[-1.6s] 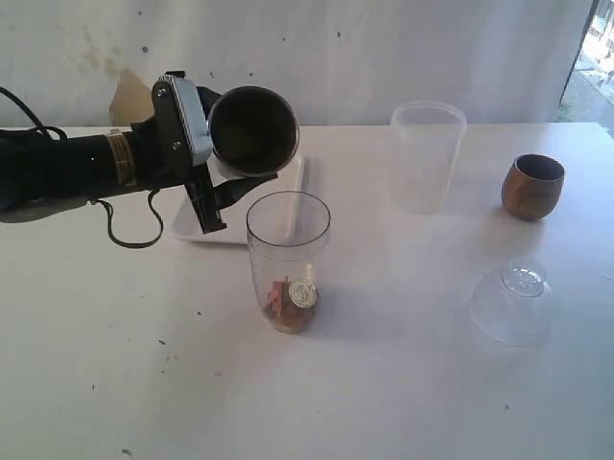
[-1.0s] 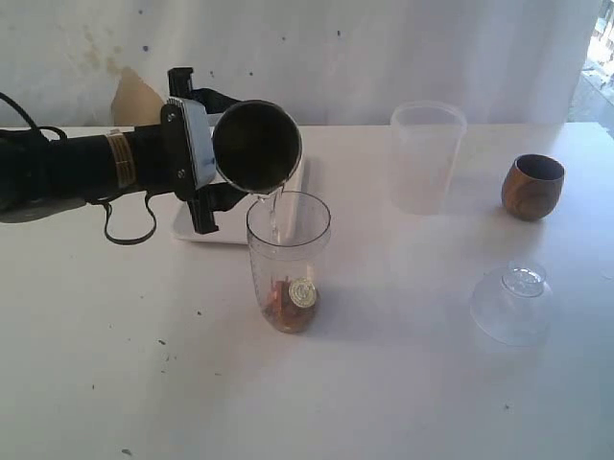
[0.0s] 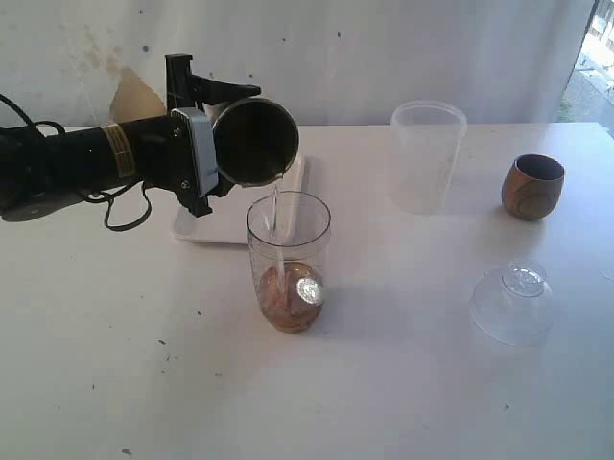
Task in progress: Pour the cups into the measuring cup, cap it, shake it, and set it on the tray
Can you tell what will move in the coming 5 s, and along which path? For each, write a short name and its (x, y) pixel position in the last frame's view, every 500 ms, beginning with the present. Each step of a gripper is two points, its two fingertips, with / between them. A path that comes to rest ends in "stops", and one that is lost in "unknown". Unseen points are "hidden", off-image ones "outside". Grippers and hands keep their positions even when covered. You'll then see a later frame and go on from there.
stainless steel cup: (250, 139) (219, 123) (188, 108) (160, 126) (131, 152) (103, 179) (96, 184) stops
robot's left gripper: (261, 89)/(266, 152) (260, 83)/(265, 147) (186, 86)/(233, 105) (91, 150)/(139, 150) (89, 169)/(138, 179) (76, 175)/(143, 185) (57, 176)/(130, 189) (5, 175)/(91, 185) outside outside outside

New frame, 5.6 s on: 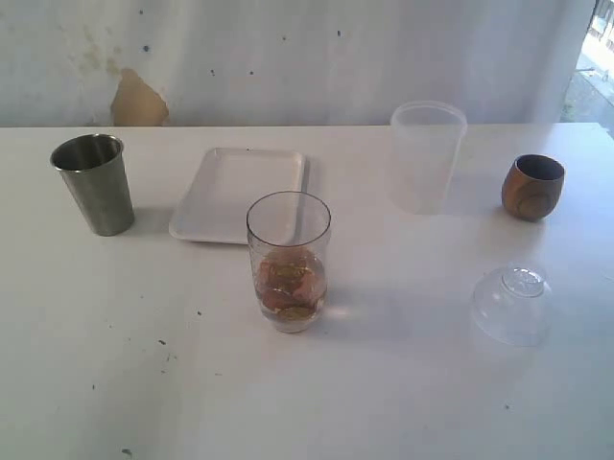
clear domed shaker lid: (512, 304) (512, 304) (512, 304) (512, 304) (512, 304) (512, 304) (512, 304) (512, 304) (512, 304) (512, 304) (499, 282)
robot's right gripper: outside outside outside outside outside outside outside outside (524, 201)/(584, 204) (505, 270)/(565, 268) (492, 281)/(539, 278)

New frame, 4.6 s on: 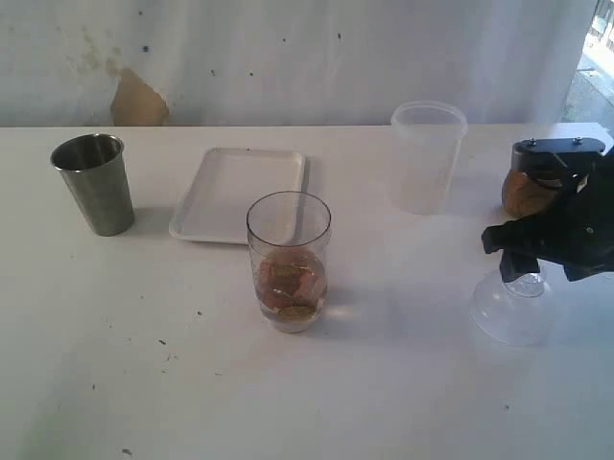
clear domed shaker lid: (512, 304) (496, 276) (479, 248) (375, 180) (303, 189) (290, 197) stops
robot's right gripper: (505, 274)/(564, 272) (494, 278)/(536, 275) (460, 221)/(504, 213) (359, 125)/(408, 123) (270, 157)/(318, 153) (273, 169)/(320, 163) (270, 178)/(316, 173) (267, 180)/(313, 173) (265, 181)/(323, 170) (259, 144)/(319, 133) (280, 121)/(281, 121)

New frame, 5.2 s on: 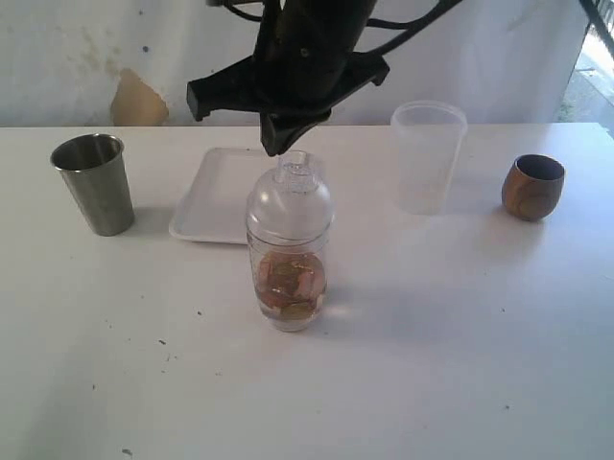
robot's right gripper: (273, 144)/(273, 144) (274, 144)/(274, 144) (288, 146)/(289, 146) (281, 151)/(281, 151) (275, 170)/(275, 170) (275, 175)/(275, 175) (273, 186)/(273, 186) (274, 185)/(274, 184) (260, 172)/(283, 164) (258, 134)/(292, 122) (246, 118)/(331, 86)

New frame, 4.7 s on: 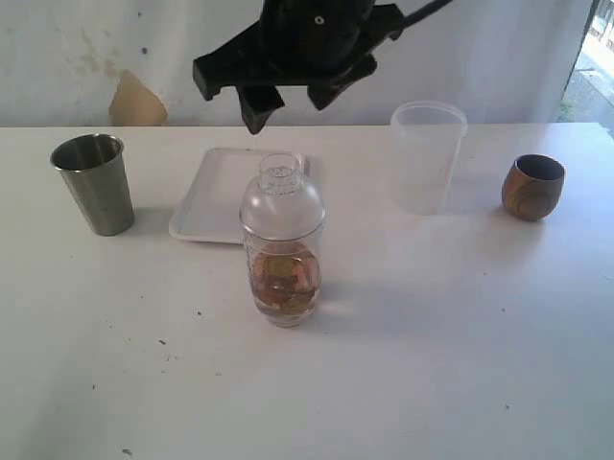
clear measuring shaker cup: (283, 258) (283, 258) (283, 258) (283, 258) (283, 258) (282, 258) (277, 253) (276, 252) (275, 246) (293, 210) (322, 156)
clear domed shaker lid: (282, 201) (282, 201) (282, 201) (282, 201) (282, 201) (280, 201) (274, 196) (273, 195) (271, 187) (291, 136) (330, 64)
robot's right gripper: (251, 120)/(319, 96) (242, 120)/(339, 82) (186, 163)/(282, 100) (210, 269)/(297, 206) (245, 280)/(324, 234) (237, 265)/(313, 226) (221, 259)/(295, 223) (223, 256)/(297, 222) (232, 253)/(293, 225) (275, 128)/(350, 123) (272, 132)/(349, 123)

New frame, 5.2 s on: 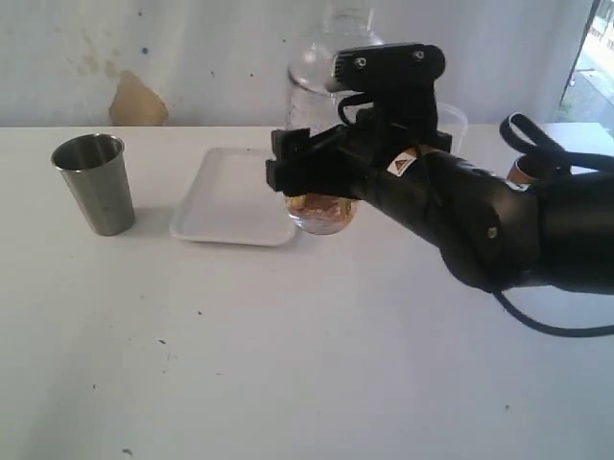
clear measuring shaker cup: (326, 149) (333, 150) (362, 130) (444, 77) (517, 69) (553, 72) (558, 67) (563, 62) (567, 55) (570, 47) (562, 36)
clear domed shaker lid: (337, 57) (336, 56) (369, 35) (450, 0) (512, 1) (531, 13) (519, 16) (517, 20) (515, 30) (510, 41) (495, 50)
robot's right gripper: (268, 140)/(345, 126) (286, 144)/(362, 137) (303, 132)/(377, 125) (449, 40)/(529, 37) (534, 54)/(608, 32) (516, 74)/(578, 38) (517, 69)/(569, 21) (531, 69)/(579, 16) (548, 69)/(584, 9) (553, 70)/(576, 7) (547, 64)/(557, 0)

